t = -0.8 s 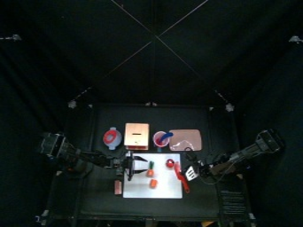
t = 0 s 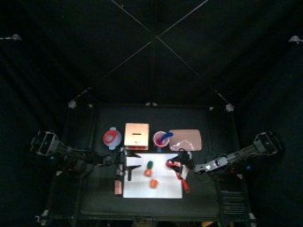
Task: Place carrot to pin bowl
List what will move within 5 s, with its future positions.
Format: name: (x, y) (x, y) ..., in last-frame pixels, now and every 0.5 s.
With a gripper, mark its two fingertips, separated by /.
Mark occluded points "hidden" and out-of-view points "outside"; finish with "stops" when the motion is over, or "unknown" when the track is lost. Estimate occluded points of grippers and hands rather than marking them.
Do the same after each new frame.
toy carrot top with green leaves: (149, 170) (149, 170) (150, 170) (150, 170) (150, 170) (150, 170) (150, 170) (150, 170) (151, 171) (146, 167) (131, 144)
left gripper: (142, 165)/(142, 157) (141, 165)/(141, 156) (141, 164)/(141, 156) (144, 165)/(142, 159) (147, 167)/(144, 161) (150, 169)/(147, 166) (152, 172)/(150, 170) (153, 173)/(151, 171) (153, 174)/(151, 172) (148, 170)/(146, 167) (133, 149)/(129, 145)
right gripper: (167, 166)/(169, 160) (162, 167)/(163, 163) (158, 167)/(159, 166) (159, 163)/(160, 162) (160, 159)/(160, 158) (162, 156)/(165, 153) (165, 155)/(171, 148) (166, 156)/(172, 148) stops

